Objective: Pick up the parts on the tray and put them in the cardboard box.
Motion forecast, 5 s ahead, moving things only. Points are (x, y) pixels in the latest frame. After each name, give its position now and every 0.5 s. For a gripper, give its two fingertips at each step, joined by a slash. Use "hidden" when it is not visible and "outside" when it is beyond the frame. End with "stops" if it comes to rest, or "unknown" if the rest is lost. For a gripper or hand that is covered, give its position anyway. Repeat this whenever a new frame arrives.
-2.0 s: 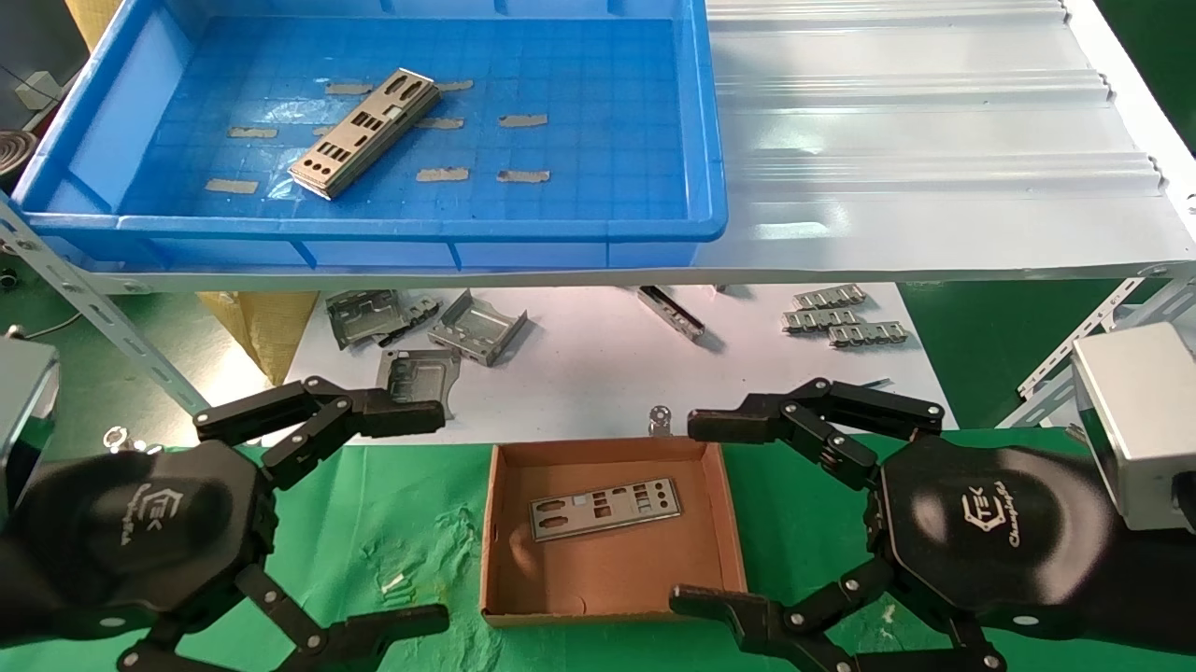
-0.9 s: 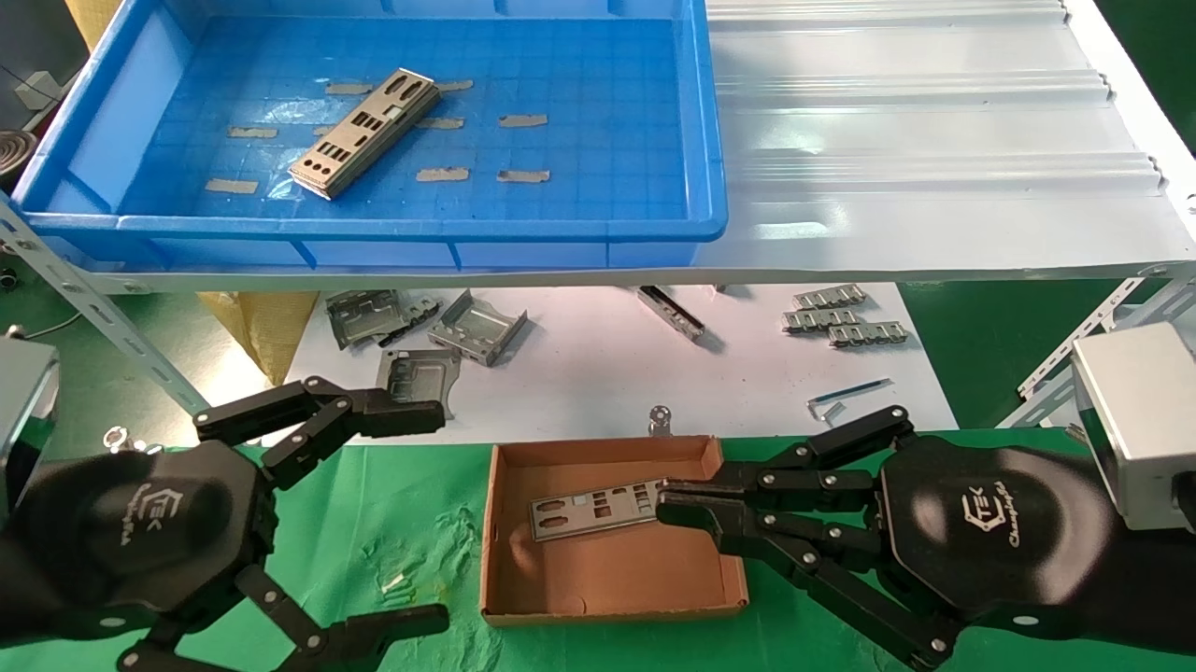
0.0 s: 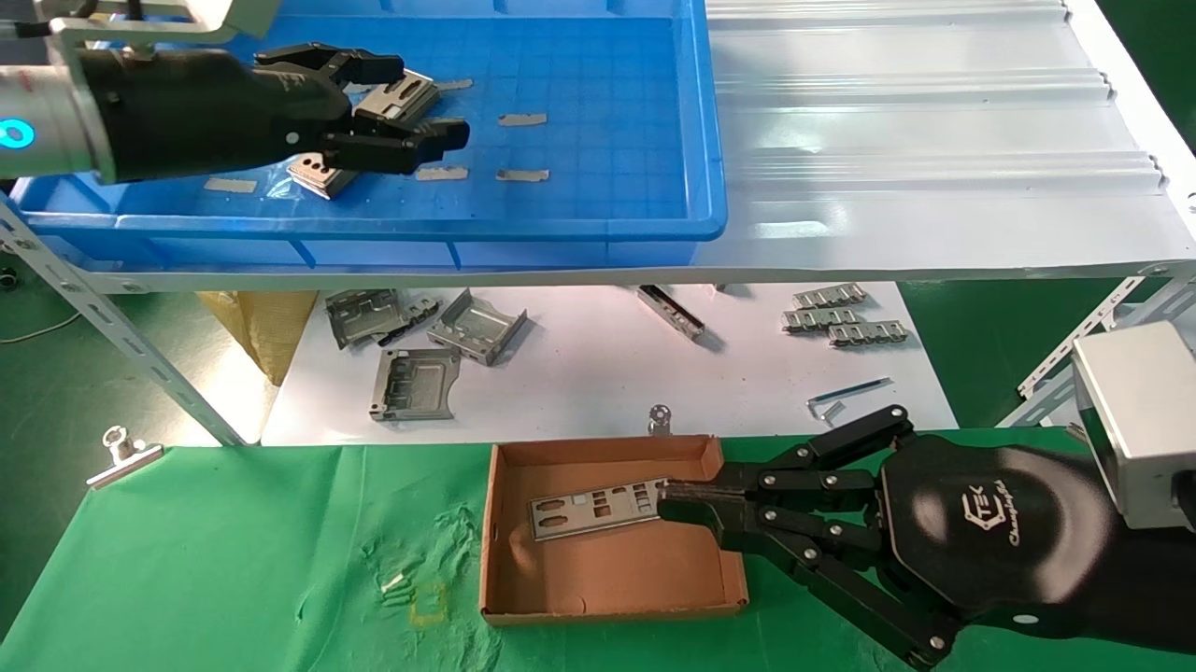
perforated metal plate: (364, 131) (364, 131) (364, 131) (363, 131) (358, 119) (358, 110) (453, 226) (549, 342) (602, 457) (614, 499) (613, 502)
robot's left gripper: (455, 135)/(404, 69) (439, 105)/(381, 56) (424, 95)/(363, 53) (412, 95)/(353, 60) (402, 90)/(361, 66) (393, 57)/(368, 43) (462, 24)/(439, 5) (588, 248)/(579, 215) (636, 448)/(631, 417) (657, 498)/(652, 467) (667, 508)/(657, 462)
robot's right gripper: (660, 512)/(661, 502) (660, 512)/(661, 502) (661, 522)/(663, 492) (667, 561)/(673, 460) (685, 607)/(693, 429) (695, 624)/(702, 419) stops

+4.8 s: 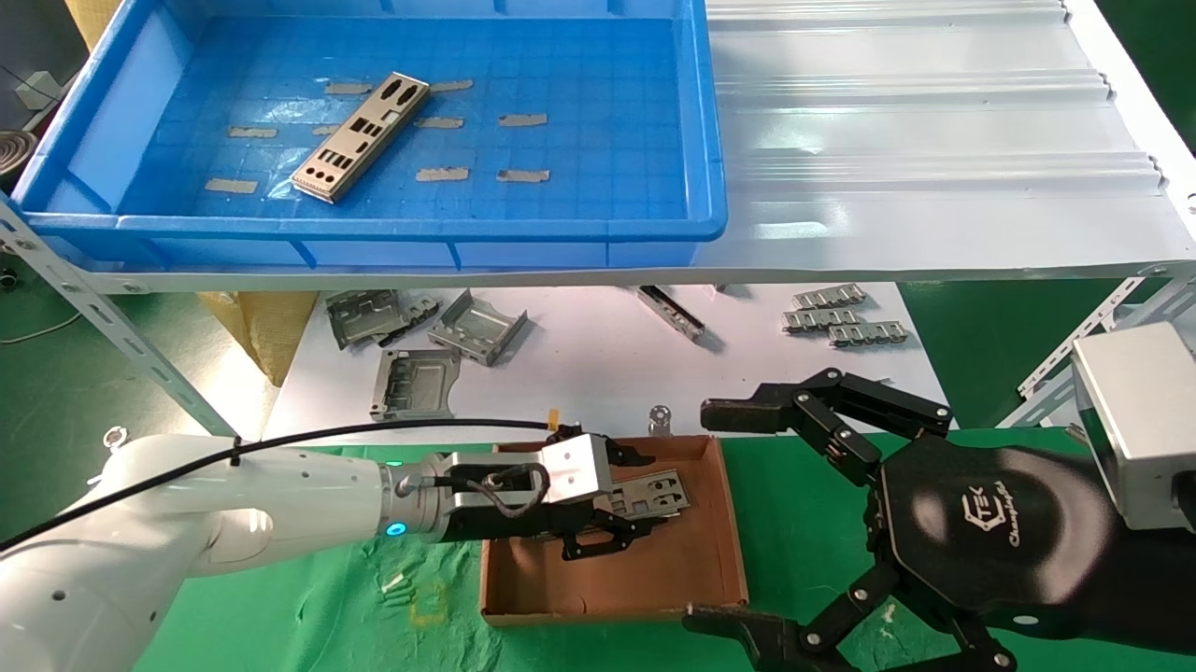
robot's left gripper: (659, 506)/(653, 470) (679, 504)/(660, 444) (668, 503)/(641, 423) (613, 466)/(584, 382) (548, 449)/(521, 357) (483, 479)/(464, 364) (426, 578)/(425, 419) (417, 604)/(419, 434) (420, 594)/(421, 428) stops

